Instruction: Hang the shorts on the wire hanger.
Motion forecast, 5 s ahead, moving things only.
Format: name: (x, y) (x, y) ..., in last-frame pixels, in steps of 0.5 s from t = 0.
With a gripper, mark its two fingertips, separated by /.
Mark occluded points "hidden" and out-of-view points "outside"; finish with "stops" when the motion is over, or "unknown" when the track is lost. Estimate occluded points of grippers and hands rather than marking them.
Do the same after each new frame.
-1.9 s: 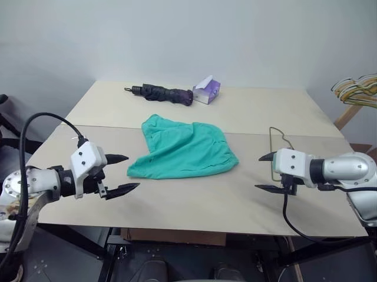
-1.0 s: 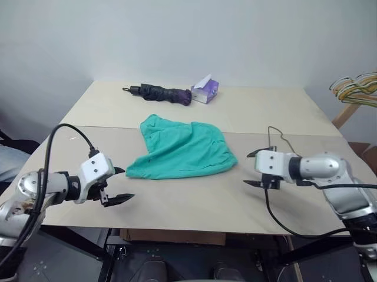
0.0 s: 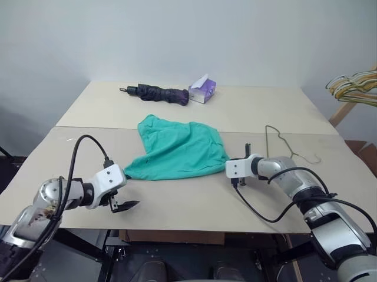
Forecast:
teal shorts: (179, 150) (179, 150) (178, 150) (171, 169) (177, 100) (180, 75) (175, 125) (170, 175) (170, 175) (169, 175) (165, 176)
green wire hanger: (280, 153) (280, 153) (280, 153) (280, 153) (284, 152) (283, 152) (280, 152) (277, 152) (277, 152) (276, 152) (270, 149)
left gripper: (131, 177)/(140, 202) (140, 167)/(150, 184) (140, 175)/(143, 177) (116, 206)/(117, 209) (106, 95)/(107, 98) (108, 56)/(108, 60) (108, 132)/(109, 140) (109, 209)/(109, 220) (139, 153)/(144, 181) (164, 138)/(171, 168) (165, 143)/(170, 174)
right gripper: (228, 159)/(228, 172) (228, 162)/(228, 166) (227, 163)/(227, 166) (229, 194)/(230, 197) (246, 101)/(245, 104) (246, 69)/(245, 73) (240, 130)/(243, 137) (235, 192)/(240, 202) (257, 137)/(245, 152) (263, 143)/(250, 149) (263, 156)/(258, 158)

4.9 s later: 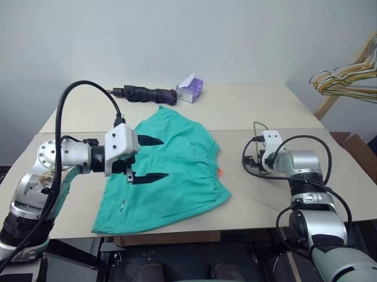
green wire hanger: (271, 149) (267, 148) (252, 119) (207, 100) (192, 99) (186, 101) (175, 100) (166, 90) (164, 82) (163, 81) (161, 84)
left gripper: (164, 143)/(170, 174) (167, 143)/(172, 175) (166, 126)/(182, 138) (170, 95)/(176, 97) (169, 88)/(172, 89) (167, 88)/(169, 89) (160, 87)/(162, 89) (144, 76)/(146, 78) (133, 66)/(135, 69) stops
right gripper: (263, 156)/(257, 158) (261, 156)/(258, 158) (253, 140)/(251, 142) (225, 137)/(224, 139) (217, 137)/(212, 143) (214, 136)/(206, 148) (223, 131)/(212, 150) (217, 144)/(211, 161) (199, 155)/(199, 167) (190, 153)/(190, 162) (187, 154)/(186, 158)

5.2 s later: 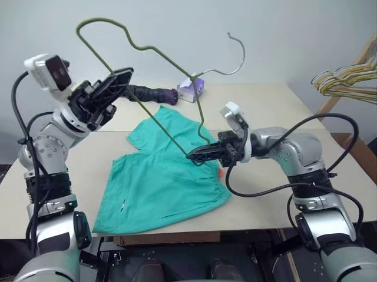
teal shorts: (166, 176) (166, 176) (165, 176) (165, 176) (164, 176) (165, 175) (166, 175) (163, 168) (153, 167) (145, 173) (140, 175)
green wire hanger: (160, 86) (216, 75) (257, 169) (253, 176) (249, 175) (240, 168) (227, 160) (216, 138) (194, 126) (172, 142) (162, 146)
left gripper: (131, 68)/(134, 70) (150, 130)/(156, 142) (149, 158)/(154, 181) (152, 158)/(156, 181) (152, 159)/(157, 183) (150, 163)/(156, 185) (151, 164)/(157, 187) (147, 143)/(153, 167) (132, 101)/(138, 129) (134, 117)/(132, 144) (134, 132)/(129, 150)
right gripper: (186, 155)/(186, 157) (214, 144)/(213, 146) (263, 207)/(263, 209) (261, 211)/(261, 214) (258, 210)/(258, 212) (253, 202)/(253, 205) (244, 189)/(245, 192) (233, 171)/(233, 173) (217, 157)/(217, 159) (200, 162)/(200, 164) (201, 160)/(199, 164)

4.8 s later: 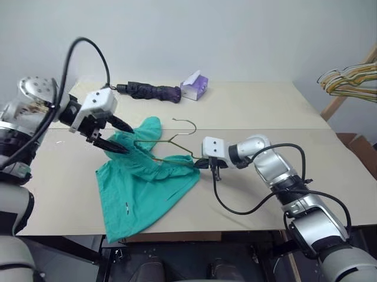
teal shorts: (140, 175) (140, 175) (140, 175) (139, 175) (137, 173) (138, 172) (148, 171) (154, 170) (157, 169) (160, 166) (160, 162)
green wire hanger: (163, 149) (161, 142) (159, 135) (157, 128) (157, 121) (156, 120) (155, 126) (152, 129) (148, 133) (148, 133) (150, 130)
left gripper: (134, 132)/(129, 152) (134, 132)/(130, 146) (133, 133)/(131, 140) (133, 131)/(132, 134) (133, 125)/(133, 127) (132, 125)/(131, 127) (129, 131)/(128, 134) (125, 135)/(125, 138) (121, 137)/(120, 140) (117, 136)/(116, 138) (124, 134)/(124, 136)
right gripper: (194, 164)/(194, 166) (212, 155)/(207, 161) (230, 146)/(220, 157) (233, 144)/(220, 157) (193, 162)/(186, 170) (188, 163)/(187, 165) (202, 155)/(201, 157) (210, 149)/(210, 151) (213, 145)/(213, 147) (215, 133)/(214, 136) (200, 122)/(200, 125)

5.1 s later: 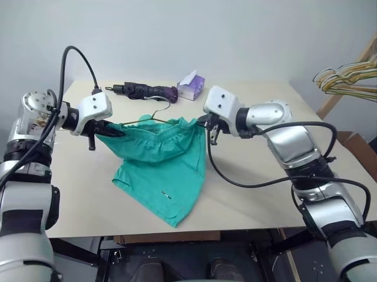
teal shorts: (160, 162) (161, 160) (163, 161) (163, 162) (165, 163) (167, 162) (181, 157) (232, 152) (303, 143) (323, 146) (329, 152)
green wire hanger: (151, 129) (153, 126) (153, 126) (155, 130) (156, 132) (160, 130) (192, 117) (276, 115) hidden hidden hidden
left gripper: (126, 134)/(125, 136) (130, 129)/(129, 132) (130, 129)/(129, 132) (131, 132)/(131, 135) (132, 134)/(132, 136) (134, 116)/(136, 128) (121, 78)/(133, 100) (143, 89)/(156, 114) (158, 93)/(171, 118) (163, 94)/(176, 120) (167, 95)/(178, 122)
right gripper: (197, 119)/(197, 123) (197, 118)/(198, 126) (199, 120)/(197, 132) (193, 119)/(190, 135) (191, 129)/(188, 137) (192, 136)/(191, 139) (215, 134)/(215, 137) (278, 135)/(277, 138) (347, 131)/(347, 135) outside outside

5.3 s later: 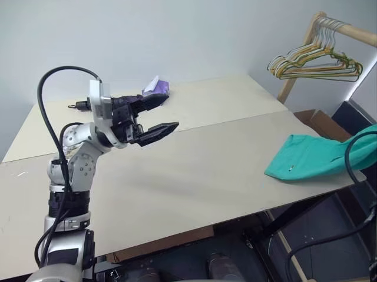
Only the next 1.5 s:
teal shorts: (333, 156) (335, 161) (335, 162) (338, 166)
left gripper: (169, 95)/(180, 123) (168, 90)/(176, 120) (168, 86)/(176, 116) (159, 96)/(171, 121)

